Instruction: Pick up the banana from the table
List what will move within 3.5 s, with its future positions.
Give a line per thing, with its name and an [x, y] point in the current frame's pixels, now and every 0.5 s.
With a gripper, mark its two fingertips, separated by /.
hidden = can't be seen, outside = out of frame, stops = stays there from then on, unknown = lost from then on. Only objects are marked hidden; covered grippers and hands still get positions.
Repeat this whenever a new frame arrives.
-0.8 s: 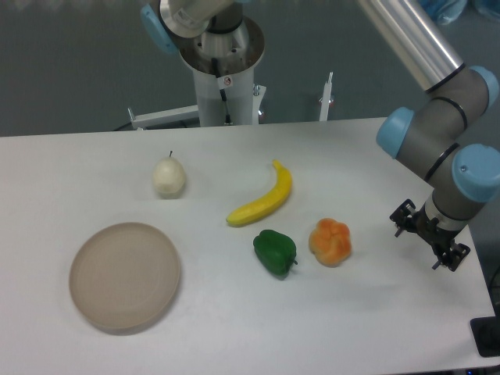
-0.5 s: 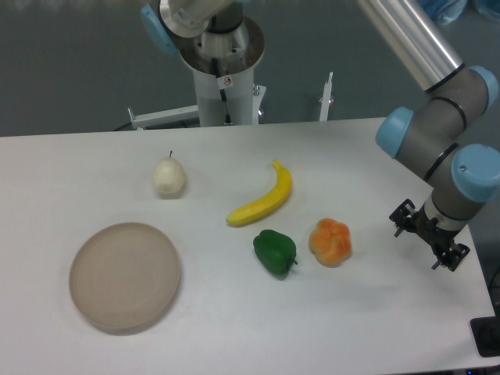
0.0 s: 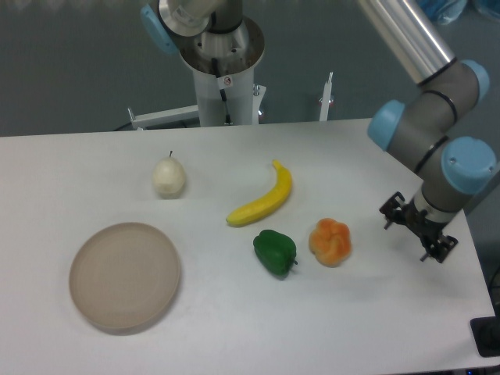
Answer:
yellow banana: [266, 200] [266, 200] [266, 200] [264, 200] [279, 203] [320, 209] [362, 215] [384, 218]
gripper: [424, 256]/[390, 228] [352, 212]/[324, 183] [290, 202]/[264, 175] [278, 203]/[255, 183] [277, 198]/[273, 195] [326, 195]/[321, 192] [385, 202]/[380, 199] [396, 222]/[393, 220]

